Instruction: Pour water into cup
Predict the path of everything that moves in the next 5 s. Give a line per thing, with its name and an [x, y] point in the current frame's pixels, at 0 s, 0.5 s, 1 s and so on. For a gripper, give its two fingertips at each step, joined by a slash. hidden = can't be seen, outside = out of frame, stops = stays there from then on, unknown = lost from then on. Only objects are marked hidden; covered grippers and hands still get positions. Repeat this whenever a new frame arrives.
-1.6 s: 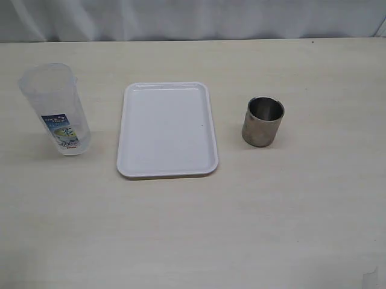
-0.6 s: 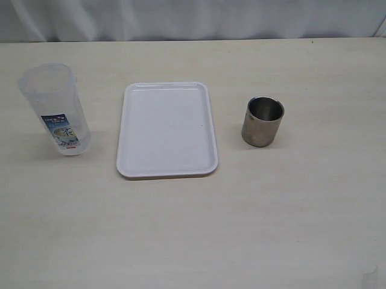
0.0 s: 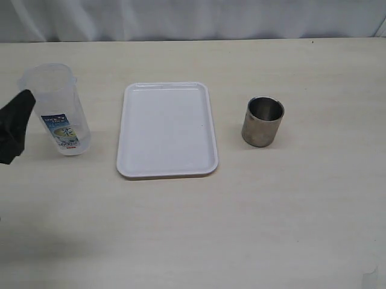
clear plastic pitcher with label: [58, 108] [58, 108] [58, 108] [58, 108] [58, 108] [58, 108] [59, 108] [65, 111] [69, 108] [74, 92] [80, 69]
robot's left gripper: outside/[23, 92] [17, 105]/[69, 120] [35, 99]/[83, 113] [43, 101]/[88, 114] [43, 98]/[88, 110] [43, 94]/[89, 107] [43, 94]/[89, 107] [59, 98]/[90, 110] [63, 95]/[94, 108] [63, 78]/[94, 88] [74, 55]/[104, 66]

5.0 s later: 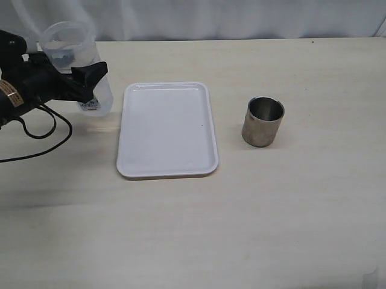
clear plastic pitcher with label: [80, 69] [119, 46] [165, 38] [200, 48] [218, 56] [228, 62] [232, 64] [235, 64] [235, 63] [234, 67] [235, 68]
robot's left gripper: [74, 55]/[104, 66] [108, 34]/[138, 49] [162, 19]/[191, 39] [200, 37]/[226, 58] [218, 43]/[244, 66] [229, 50]/[253, 76] [232, 44]/[256, 71] [237, 52]/[257, 83] [234, 48]/[249, 82] [240, 50]/[245, 88] [241, 51]/[244, 89]
robot's right gripper: outside [358, 91]/outside [346, 95]/outside [343, 97]/outside stops

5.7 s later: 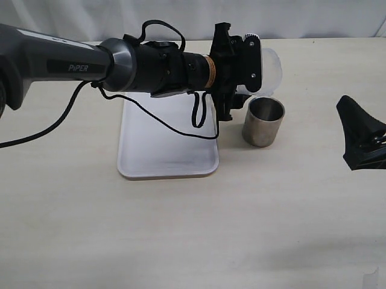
clear plastic pitcher with label: [241, 72] [242, 81] [242, 86] [244, 81] [245, 80] [248, 77] [253, 75] [255, 76] stops
stainless steel cup: [263, 122] [269, 125] [272, 128] stops
robot's left gripper: [248, 55]/[249, 93] [248, 71]/[244, 107] [253, 69]/[248, 106] [254, 64]/[250, 101] [256, 61]/[249, 98] [259, 60]/[250, 97] [265, 57]/[258, 95] [269, 56]/[261, 94] [268, 61]/[260, 98] stops

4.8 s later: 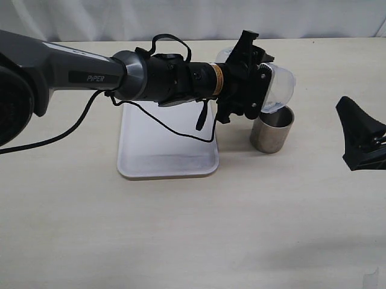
clear plastic pitcher with label: [256, 78] [257, 77] [257, 76] [258, 75] [258, 73] [258, 71] [259, 67] [260, 64] [260, 64] [261, 62] [262, 60]
robot's left gripper: [270, 61]/[258, 97] [271, 61]/[258, 97] [272, 61]/[257, 96] [274, 61]/[258, 96] [274, 60]/[258, 95] [273, 57]/[259, 92] [275, 47]/[262, 83] [277, 48]/[260, 82] [278, 48]/[259, 82] [279, 48]/[259, 80] [281, 47]/[259, 78]

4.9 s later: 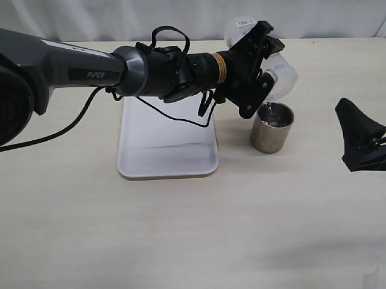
clear plastic pitcher with label: [261, 61] [264, 58] [265, 55] [264, 49] [260, 40] [243, 27] [217, 15] [206, 10] [164, 12] [96, 15] [72, 21]
robot's left gripper: [281, 47]/[259, 79] [284, 46]/[262, 76] [284, 44]/[262, 75] [285, 34]/[267, 67] [274, 19]/[265, 57] [254, 13]/[268, 51] [212, 3]/[239, 27] [204, 4]/[231, 24] [169, 11]/[194, 26] [95, 7]/[122, 15] [59, 15]/[87, 24]
robot's right gripper: [340, 101]/outside [340, 101]/outside [308, 125]/[353, 111] [272, 140]/[314, 122] [262, 147]/[301, 125] [259, 145]/[296, 123] [253, 142]/[288, 122] [247, 140]/[279, 120] [246, 138]/[279, 118] stops

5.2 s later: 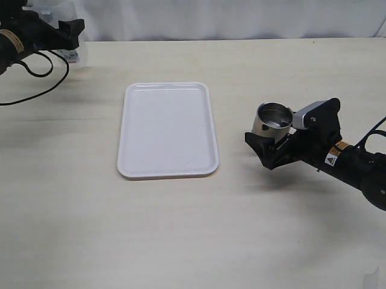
clear plastic pitcher with label: [62, 23] [63, 34] [66, 43] [67, 46] stops
robot's left gripper: [54, 15]/[83, 23] [55, 25]/[84, 34] [58, 36]/[86, 43] [59, 34]/[91, 42] [57, 41]/[89, 50] [57, 43]/[90, 52] [41, 38]/[78, 47] outside/[34, 2] outside outside outside

